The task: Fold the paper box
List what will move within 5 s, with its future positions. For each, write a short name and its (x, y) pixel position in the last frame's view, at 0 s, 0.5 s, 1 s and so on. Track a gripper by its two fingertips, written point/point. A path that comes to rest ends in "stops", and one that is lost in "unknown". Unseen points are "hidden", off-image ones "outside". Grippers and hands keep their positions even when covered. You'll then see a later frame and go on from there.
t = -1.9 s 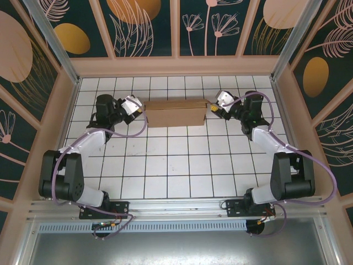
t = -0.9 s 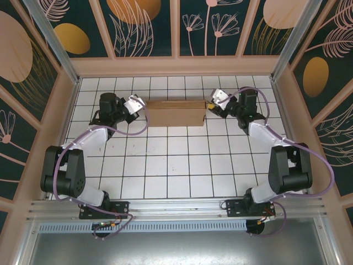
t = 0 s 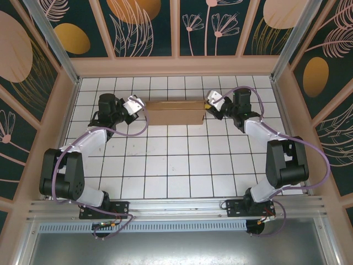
robot's left gripper: (140, 104)/(140, 104) (140, 104)/(140, 105) (139, 103)/(142, 107) (139, 103)/(140, 105) (139, 104)/(140, 105) (139, 104)/(139, 104) (139, 103)/(139, 103) (140, 101)/(140, 101) (141, 97)/(141, 97) stops
robot's right gripper: (205, 105)/(207, 102) (205, 104)/(207, 101) (206, 101)/(206, 101) (205, 101)/(205, 101) (205, 100)/(205, 100) (205, 100)/(205, 100) (205, 100)/(206, 99) (205, 99)/(205, 99) (202, 96)/(202, 96) (202, 94)/(202, 94) (202, 93)/(202, 93)

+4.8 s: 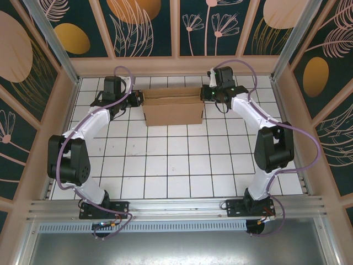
brown cardboard box: (173, 107) (173, 108) (173, 109) (173, 110) (173, 111) (173, 113) stops
robot's left gripper: (143, 97)/(143, 97) (143, 98)/(143, 98) (143, 100)/(143, 100) (142, 101)/(142, 101) (142, 102)/(142, 102) (141, 102)/(141, 102) (142, 103)/(142, 103) (141, 103)/(142, 103) (139, 104)/(143, 104) (137, 108)/(145, 108) (139, 103)/(148, 103)
robot's right gripper: (202, 93)/(202, 93) (202, 94)/(202, 94) (202, 95)/(202, 95) (202, 97)/(203, 97) (202, 100)/(202, 100) (196, 103)/(203, 102) (200, 102)/(212, 102) (200, 89)/(207, 91) (198, 96)/(201, 97) stops

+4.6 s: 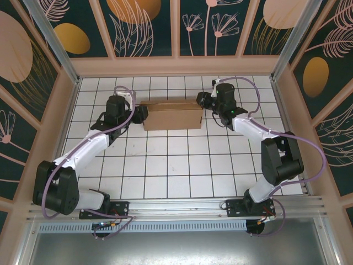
brown cardboard box: (172, 115) (172, 115) (172, 115) (172, 115) (172, 116) (171, 116) (173, 109) (176, 106) (178, 110) (176, 119) (176, 120)
robot's left gripper: (138, 109)/(146, 109) (138, 99)/(147, 99) (137, 105)/(145, 102) (139, 110)/(145, 107) (140, 110)/(145, 107) (141, 109)/(144, 107) (143, 106)/(144, 104) (147, 93)/(148, 92) (148, 108)/(150, 107) (145, 127)/(150, 125) (141, 127)/(148, 124)
robot's right gripper: (199, 96)/(203, 97) (199, 96)/(204, 97) (199, 99)/(204, 100) (199, 102)/(204, 103) (199, 103)/(205, 105) (197, 103)/(201, 105) (199, 99)/(201, 101) (204, 91)/(205, 93) (206, 106)/(208, 107) (201, 124)/(207, 125) (205, 119)/(212, 120)

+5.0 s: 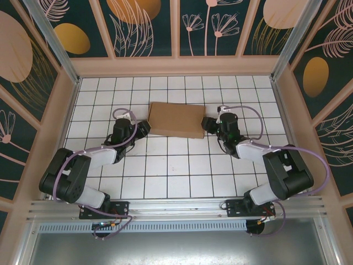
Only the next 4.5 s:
robot's left gripper: (141, 127)/(148, 124) (147, 118)/(151, 116) (148, 116)/(151, 115) (136, 110)/(150, 104) (99, 104)/(120, 101) (92, 123)/(111, 119) (96, 121)/(116, 119) stops
robot's right gripper: (205, 119)/(212, 120) (199, 122)/(206, 125) (199, 114)/(205, 117) (201, 107)/(216, 113) (217, 108)/(237, 106) (238, 111)/(258, 114) (235, 126)/(254, 127) (238, 117)/(257, 119) stops

